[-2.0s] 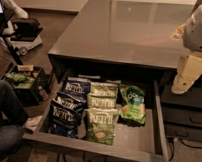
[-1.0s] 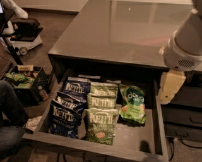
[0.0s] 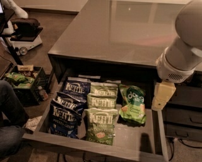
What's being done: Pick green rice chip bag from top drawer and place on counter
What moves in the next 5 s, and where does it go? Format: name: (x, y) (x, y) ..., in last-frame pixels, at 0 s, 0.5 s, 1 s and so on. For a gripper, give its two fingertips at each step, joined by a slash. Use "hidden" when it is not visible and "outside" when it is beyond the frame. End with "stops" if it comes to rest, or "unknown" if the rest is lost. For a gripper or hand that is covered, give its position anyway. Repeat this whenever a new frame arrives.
robot gripper: (156, 109)/(157, 63) (149, 111)/(151, 70) (142, 113)/(144, 77) (136, 115)/(140, 83) (134, 117)/(138, 87) (133, 118)/(136, 90) (132, 117)/(135, 93) (131, 117)/(134, 99) (131, 115)/(133, 103) (132, 114)/(133, 105) (133, 112)/(133, 105)

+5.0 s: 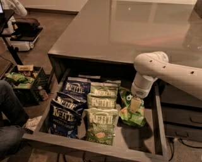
green rice chip bag: (132, 108) (131, 113) (132, 114) stops
robot gripper: (133, 112)/(133, 105) (139, 106)/(139, 103) (144, 106)/(143, 103) (143, 106)/(142, 103) (143, 106)/(142, 103) (142, 113)/(144, 95) (143, 120)/(147, 88) (141, 124)/(145, 93) (139, 126)/(143, 96) (138, 125)/(141, 99) (137, 123)/(140, 103)

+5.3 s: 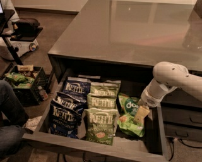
robot gripper: (136, 122)/(138, 105) (136, 122)/(138, 105) (136, 121)/(138, 105) (138, 114)/(138, 108) (140, 112)/(139, 109) (141, 111)/(140, 108) (141, 110)/(140, 108) (140, 112)/(141, 105) (140, 115)/(141, 102) (140, 121)/(144, 96) (139, 125)/(144, 96)

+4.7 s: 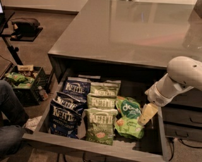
green rice chip bag: (129, 118) (129, 118) (129, 118) (129, 118) (129, 118) (128, 119) (128, 119) (128, 119) (129, 117) (131, 114) (132, 113)
robot gripper: (140, 124)/(146, 93) (138, 126)/(144, 97) (136, 128)/(142, 99) (134, 129)/(140, 101) (133, 129)/(138, 104) (132, 129)/(137, 107) (132, 129)/(137, 108) (133, 128)/(137, 110) (134, 124)/(137, 114) (137, 120)/(138, 114) (138, 119)/(138, 113)

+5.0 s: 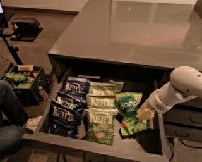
green rice chip bag: (132, 113) (134, 111) (137, 108) (138, 106) (140, 103) (142, 99) (145, 94) (145, 92) (148, 82) (147, 67) (145, 54)
robot gripper: (138, 119)/(138, 113) (141, 115)/(140, 110) (143, 112)/(142, 106) (144, 109)/(143, 104) (146, 106)/(145, 101) (149, 102)/(148, 97) (152, 98)/(151, 93) (152, 96)/(151, 91) (155, 86)/(154, 81) (155, 71)/(154, 65) (152, 57)/(151, 51)

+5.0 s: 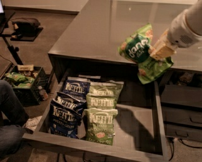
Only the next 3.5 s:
green rice chip bag: (145, 54) (140, 46) (135, 40) (128, 38) (123, 40) stops
robot gripper: (152, 57)/(151, 51) (146, 47)/(145, 42) (140, 40)/(139, 35) (133, 38)/(132, 33) (128, 40)/(128, 35) (128, 40)/(127, 35) (128, 39)/(127, 34) (128, 42)/(128, 32)

